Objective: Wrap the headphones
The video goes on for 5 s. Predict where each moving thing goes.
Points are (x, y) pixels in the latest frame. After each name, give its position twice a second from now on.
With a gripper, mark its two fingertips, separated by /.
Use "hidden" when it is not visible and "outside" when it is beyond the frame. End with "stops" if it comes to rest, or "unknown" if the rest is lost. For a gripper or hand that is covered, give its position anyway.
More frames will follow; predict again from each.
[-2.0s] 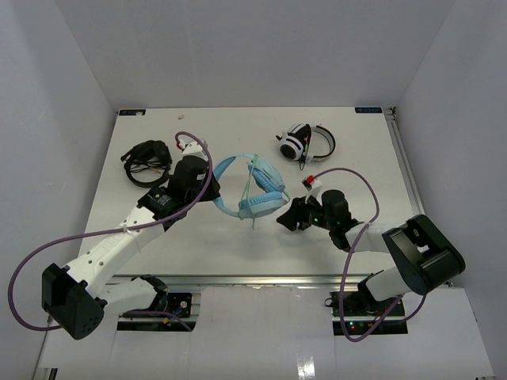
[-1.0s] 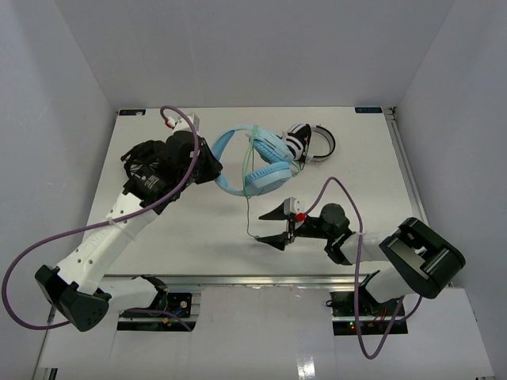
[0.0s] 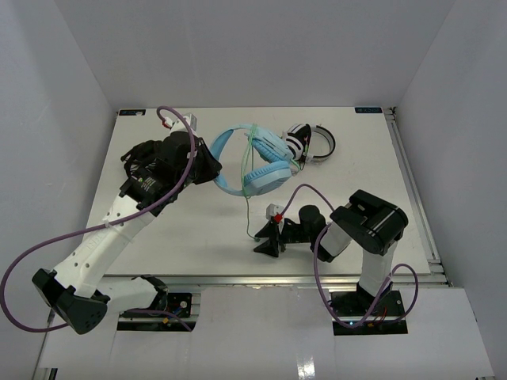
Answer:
light blue headphones with green cable: (253, 161) (253, 161) (252, 162) (255, 172) (256, 189) (256, 210) (252, 211) (248, 207) stops
robot's left gripper: (217, 166)/(220, 165) (217, 166)/(221, 165) (217, 167)/(221, 166) (220, 173)/(223, 173) (232, 188)/(235, 189) (232, 196)/(235, 197) (223, 194)/(226, 195) (215, 193)/(218, 194) (215, 197)/(218, 197) (212, 203)/(215, 203) (213, 211)/(216, 210)
robot's right gripper: (253, 249)/(254, 236) (252, 247)/(253, 236) (253, 242)/(253, 242) (259, 233)/(259, 233) (273, 215)/(273, 215) (277, 201)/(277, 201) (281, 189)/(281, 189) (280, 187)/(280, 187) (265, 195)/(265, 195) (260, 196)/(260, 196) (250, 193)/(250, 193)

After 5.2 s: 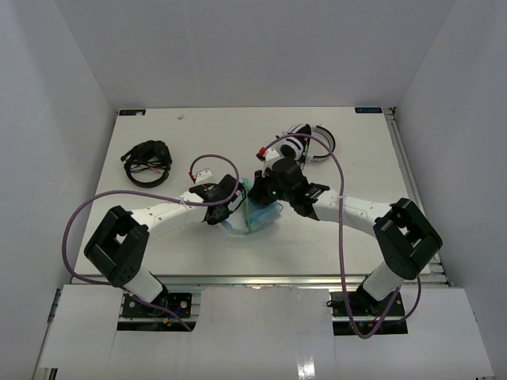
robot's left gripper: (215, 216)/(218, 215) (225, 222)/(228, 220) (226, 223)/(239, 214) (218, 213)/(234, 202) (218, 180)/(228, 174) (242, 171)/(245, 169) (249, 176)/(249, 176) (249, 181)/(249, 181) stops
robot's right gripper: (248, 195)/(248, 195) (251, 197)/(251, 197) (253, 197)/(253, 197) (253, 197)/(253, 197) (253, 197)/(253, 197) (253, 197)/(253, 197) (253, 197)/(253, 197) (253, 197)/(253, 197) (252, 197)/(254, 196) (249, 199)/(257, 194) (252, 195)/(260, 190)

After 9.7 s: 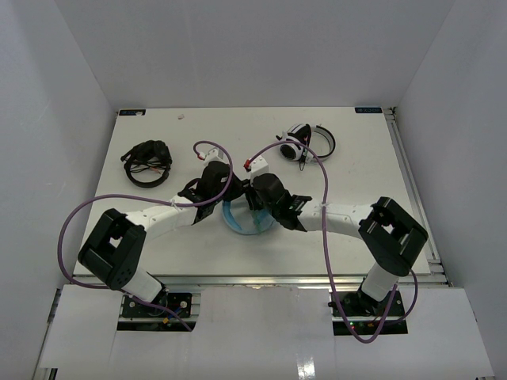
robot's left gripper: (247, 186)/(247, 186) (246, 188)/(246, 188) (245, 187)/(245, 187) (244, 188)/(244, 188) (243, 192)/(243, 192) (243, 193)/(243, 193) (242, 194)/(242, 194) (241, 195)/(241, 195) (241, 196)/(241, 196) (241, 197)/(241, 197) (236, 195)/(236, 195)
robot's right gripper: (246, 194)/(255, 190) (246, 193)/(254, 189) (246, 192)/(254, 188) (249, 188)/(256, 185) (243, 175)/(249, 173) (241, 187)/(246, 184) (239, 186)/(243, 185) (240, 187)/(243, 186) (238, 187)/(242, 186) (240, 187)/(240, 187) (242, 187)/(242, 187)

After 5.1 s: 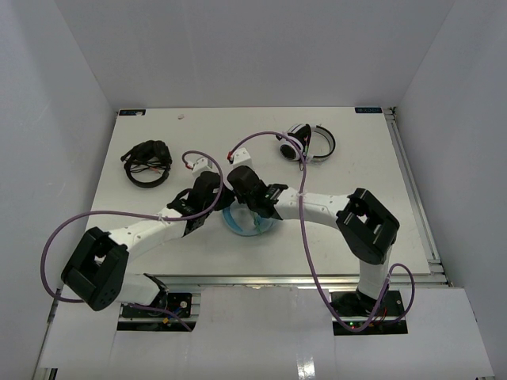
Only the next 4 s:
robot's left gripper: (233, 193)/(233, 193) (224, 198)/(224, 198) (223, 199)/(229, 196) (224, 197)/(230, 195) (224, 197)/(230, 195) (217, 196)/(229, 190) (208, 182)/(232, 175) (210, 186)/(233, 186) (210, 191)/(232, 191)
robot's right gripper: (242, 187)/(242, 187) (245, 185)/(245, 185) (247, 184)/(247, 184) (252, 182)/(252, 182) (256, 183)/(256, 183) (263, 173)/(263, 173) (261, 188)/(286, 180) (286, 203)/(311, 199) (292, 206)/(318, 202)

